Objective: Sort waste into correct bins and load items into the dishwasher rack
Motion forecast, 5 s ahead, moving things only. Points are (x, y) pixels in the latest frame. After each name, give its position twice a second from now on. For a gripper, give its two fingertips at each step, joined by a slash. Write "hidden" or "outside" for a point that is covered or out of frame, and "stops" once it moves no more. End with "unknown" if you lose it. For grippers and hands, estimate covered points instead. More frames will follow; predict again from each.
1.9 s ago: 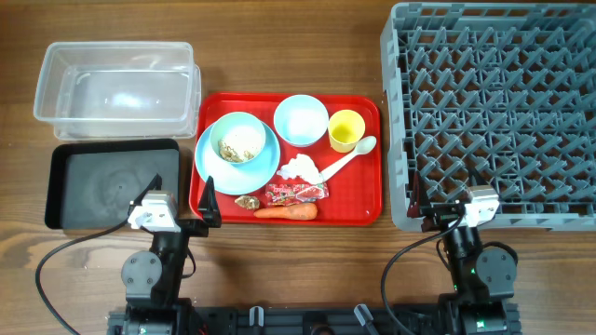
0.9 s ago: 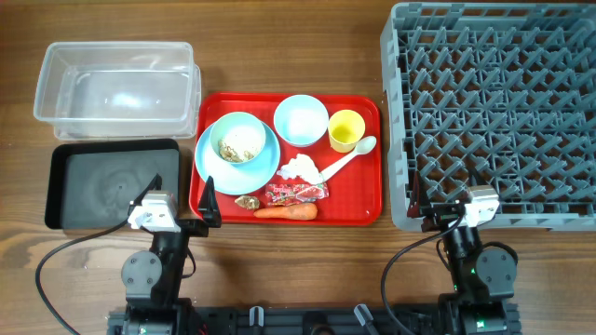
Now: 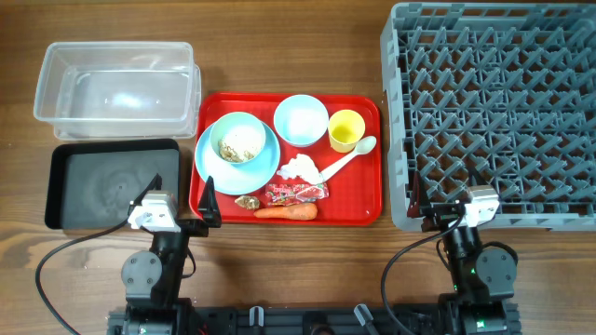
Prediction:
crumpled white napkin: (300, 168) (300, 168) (300, 168) (300, 168) (300, 169) (299, 169) (298, 170) hidden hidden hidden (165, 100)
robot's left gripper: (160, 175)/(209, 177) (160, 175)/(209, 177) (155, 170)/(204, 166) (163, 180)/(211, 168) (199, 149)/(245, 144) (295, 172)/(329, 172) (308, 176)/(308, 176) (224, 109)/(225, 109) (137, 91)/(157, 77) (200, 132)/(223, 120) (292, 173)/(322, 190)
robot's right gripper: (417, 172)/(468, 167) (417, 172)/(467, 167) (421, 165)/(473, 161) (404, 172)/(451, 169) stops

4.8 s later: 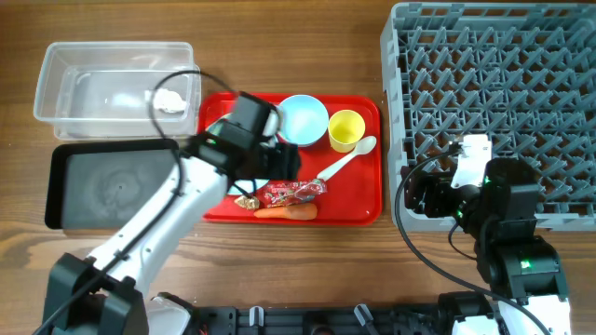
carrot: (287, 212) (287, 212) (287, 212) (287, 212) (287, 212) (287, 212) (287, 212) (286, 212) (284, 212) (279, 207) (277, 205)
robot's left gripper: (269, 163)/(302, 166) (299, 176)/(325, 196) (305, 182)/(305, 182) (302, 157)/(302, 157) (291, 164)/(313, 177) (303, 180)/(317, 192) (302, 181)/(302, 181) (293, 167)/(312, 181) (306, 182)/(325, 203) (311, 187)/(313, 190) (312, 159)/(312, 159)

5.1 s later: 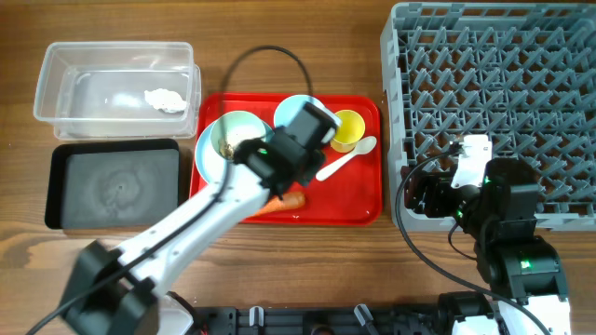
red candy wrapper: hidden hidden (149, 88) (157, 80) stops
pale green bowl: (238, 139) (238, 139) (238, 139) (238, 139) (238, 139) (237, 140) (231, 149) (189, 154) (146, 159) (134, 161) (132, 154)
rice and food scraps: (239, 145) (239, 145) (239, 145) (239, 145) (239, 145) (238, 147) (231, 156) (187, 161) (140, 170) (122, 193) (127, 191)
robot's left gripper: (301, 147)/(301, 147) (151, 51)/(152, 51) (118, 48)/(141, 42) (198, 71)/(232, 72) (249, 122)/(275, 125) (259, 144)/(264, 144) (255, 148)/(255, 148) (225, 145)/(225, 145) (155, 142)/(155, 142) (129, 147)/(129, 147) (123, 138)/(123, 138)

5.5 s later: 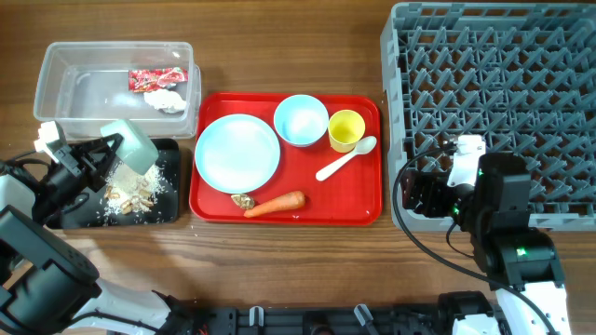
pale green bowl: (130, 146) (132, 146) (199, 149) (250, 154) (250, 158) stops
yellow cup: (346, 130) (346, 130) (346, 130) (346, 130) (346, 130) (346, 130) (347, 130) (354, 130) (362, 135) (367, 142) (362, 133)
robot's left gripper: (122, 136)/(122, 136) (121, 136)/(121, 136) (193, 134)/(193, 134) (273, 153)/(273, 153) (263, 155)/(285, 156) (320, 99)/(351, 107) (332, 125)/(336, 126) (325, 115)/(325, 115) (353, 138)/(353, 138) stops
robot's right gripper: (401, 173)/(446, 172) (401, 174)/(446, 173) (401, 174)/(446, 174) (401, 175)/(446, 175) (401, 175)/(446, 175) (401, 175)/(446, 175) (401, 175)/(446, 175) (403, 168)/(448, 170) (356, 166)/(382, 143) (359, 162)/(377, 145) (364, 157)/(384, 144)

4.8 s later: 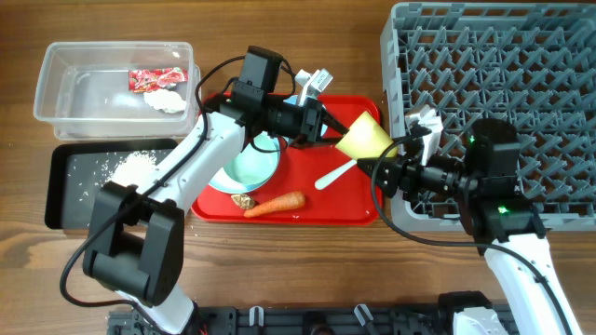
yellow cup: (366, 140) (355, 121) (344, 121) (336, 121) (332, 118) (328, 114) (330, 126) (323, 144) (315, 155) (314, 158) (315, 160)
light blue bowl: (301, 120) (292, 112) (291, 112) (291, 112) (288, 110) (285, 108) (289, 111) stops
robot's left gripper: (354, 139)/(354, 139) (312, 147)/(323, 143) (309, 129)/(329, 127) (325, 141)/(347, 133) (337, 125)/(341, 122) (337, 123)/(337, 123) (337, 147)/(337, 147) (331, 147)/(331, 147) (325, 152)/(325, 152) (320, 158)/(320, 158) (320, 160)/(323, 159)
robot's right gripper: (359, 161)/(377, 145) (392, 161)/(411, 158) (399, 153)/(427, 151) (399, 157)/(429, 155) (399, 159)/(429, 157) stops

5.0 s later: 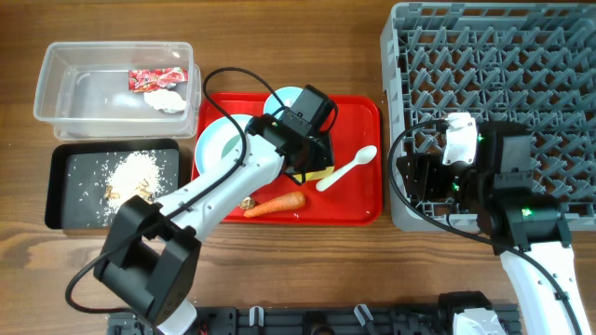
yellow cup: (315, 160) (292, 135) (306, 126) (336, 144) (337, 149) (353, 142) (463, 134) (523, 158) (534, 165) stops
robot's left gripper: (320, 160)/(323, 159) (302, 127)/(302, 127) (301, 120)/(301, 120) (329, 140)/(329, 140) (333, 144)/(333, 144) (305, 141)/(318, 138) (215, 140)/(236, 134) (212, 139)/(233, 133) (210, 140)/(235, 132) (206, 144)/(238, 135) (196, 151)/(232, 141)
robot's right gripper: (399, 162)/(429, 160) (397, 156)/(432, 154) (353, 160)/(371, 140) (349, 160)/(360, 136) (339, 163)/(345, 142) (353, 152)/(372, 142) (522, 123)/(556, 140) (536, 145)/(566, 167) (514, 132)/(550, 160) (358, 95)/(396, 85) (306, 118)/(333, 118)

